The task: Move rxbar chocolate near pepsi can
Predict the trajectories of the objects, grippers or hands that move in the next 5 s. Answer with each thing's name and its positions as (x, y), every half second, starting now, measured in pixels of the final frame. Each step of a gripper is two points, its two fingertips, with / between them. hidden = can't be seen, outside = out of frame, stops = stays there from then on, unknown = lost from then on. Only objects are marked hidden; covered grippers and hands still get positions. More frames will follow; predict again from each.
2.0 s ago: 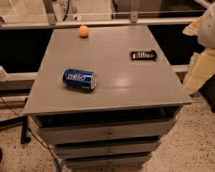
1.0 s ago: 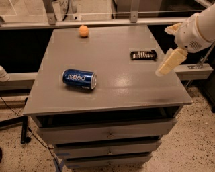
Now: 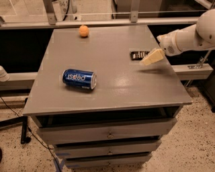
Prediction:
black rxbar chocolate bar: (143, 55) (143, 55) (143, 54) (142, 54) (140, 55) (138, 56) stops
robot gripper: (141, 63)/(157, 38) (140, 62)/(155, 42) (140, 57)/(148, 47) (138, 54)/(140, 50) (131, 57)/(133, 54) (129, 59)/(130, 56) (139, 56)/(140, 54) (145, 57)/(148, 50) (143, 64)/(155, 43) (143, 68)/(157, 44) (141, 69)/(154, 49)

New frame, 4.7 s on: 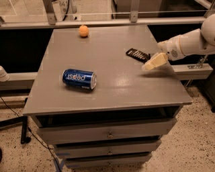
black rxbar chocolate bar: (138, 56) (138, 56) (137, 56) (137, 56) (136, 57) (124, 60) (110, 64) (104, 72) (103, 76) (102, 79) (102, 81)
blue pepsi can: (79, 79) (79, 79) (79, 79) (79, 79) (79, 79) (79, 79) (79, 79) (79, 79) (79, 81) (78, 83) (76, 85)
robot gripper: (143, 69)/(158, 44) (142, 67)/(152, 50) (143, 61)/(146, 55) (143, 60)/(146, 55) (143, 59)/(145, 55) (132, 61)/(134, 57) (119, 66)/(120, 61) (113, 72)/(114, 67) (112, 76)/(112, 71) (111, 81)/(111, 73) (112, 87)/(110, 72)

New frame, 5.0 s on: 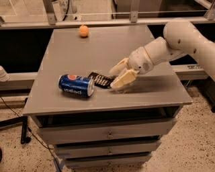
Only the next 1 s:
robot gripper: (112, 87)/(110, 72) (122, 90)/(118, 62) (136, 83)/(132, 51)

